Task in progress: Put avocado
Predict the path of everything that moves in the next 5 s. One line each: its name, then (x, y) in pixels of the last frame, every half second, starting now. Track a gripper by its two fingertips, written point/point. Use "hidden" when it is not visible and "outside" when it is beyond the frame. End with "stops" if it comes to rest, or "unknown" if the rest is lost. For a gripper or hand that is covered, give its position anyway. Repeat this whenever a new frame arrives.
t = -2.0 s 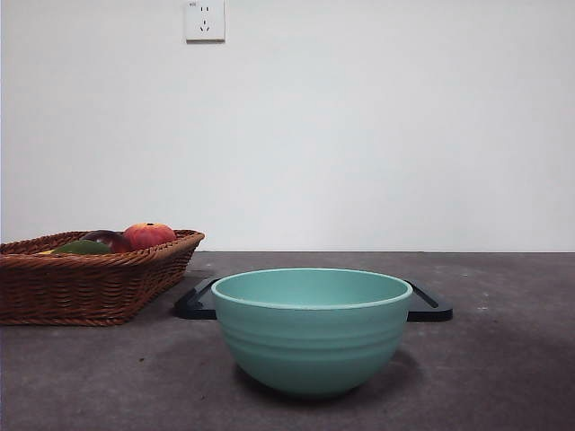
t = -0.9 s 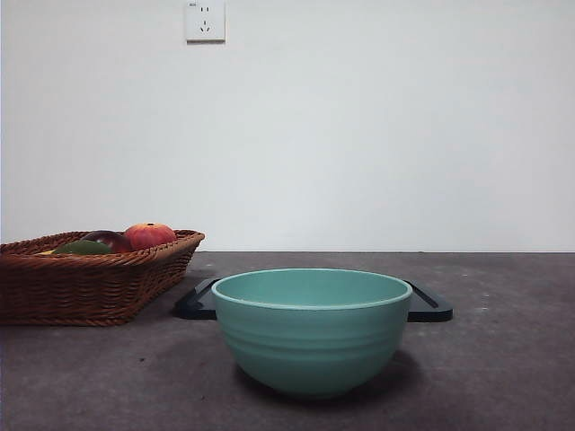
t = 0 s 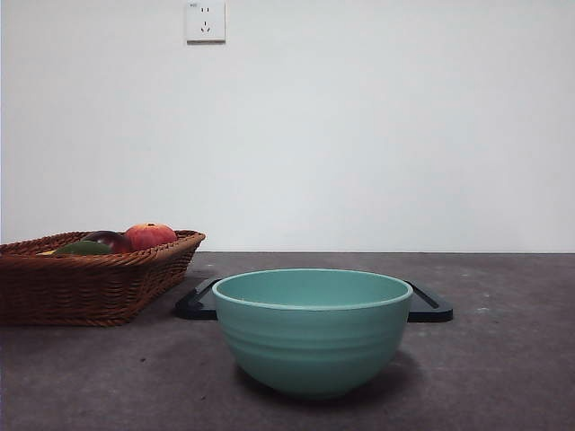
green avocado: (82, 263) (82, 263) (82, 263) (82, 263) (82, 263) (82, 263) (83, 197) (190, 103) (304, 194) (310, 301) (303, 322)
left gripper: outside outside outside (0, 154)/(78, 136) (35, 240)/(119, 227) (38, 281)/(114, 272) (58, 207)/(117, 207) (158, 122)/(233, 115) (269, 214)/(353, 211) (272, 320)/(357, 320) (257, 337)/(360, 330)

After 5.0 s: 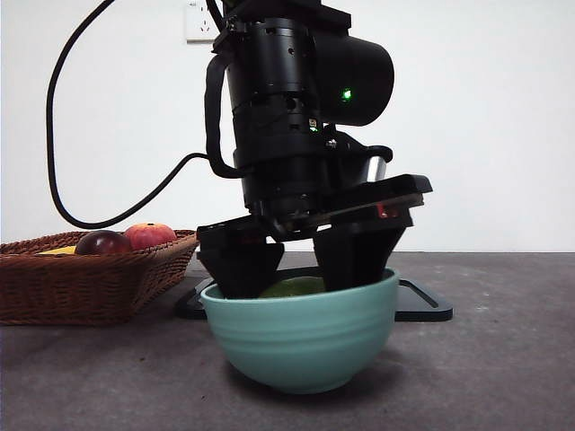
green avocado: (303, 321) (305, 324) (305, 324) (305, 324) (305, 324) (310, 324) (315, 279) (299, 265) stops
teal bowl: (301, 330) (310, 333) (310, 333) (310, 333) (310, 333) (315, 332) (318, 285) (301, 270) stops
left gripper: (257, 341)/(359, 336) (257, 231)/(372, 201) outside outside outside outside outside outside outside outside outside
right gripper: outside outside outside (403, 37)/(482, 113) (360, 211)/(455, 237) (367, 288)/(405, 295) (370, 269)/(379, 271) (345, 263)/(351, 264) (328, 155)/(401, 165) outside outside

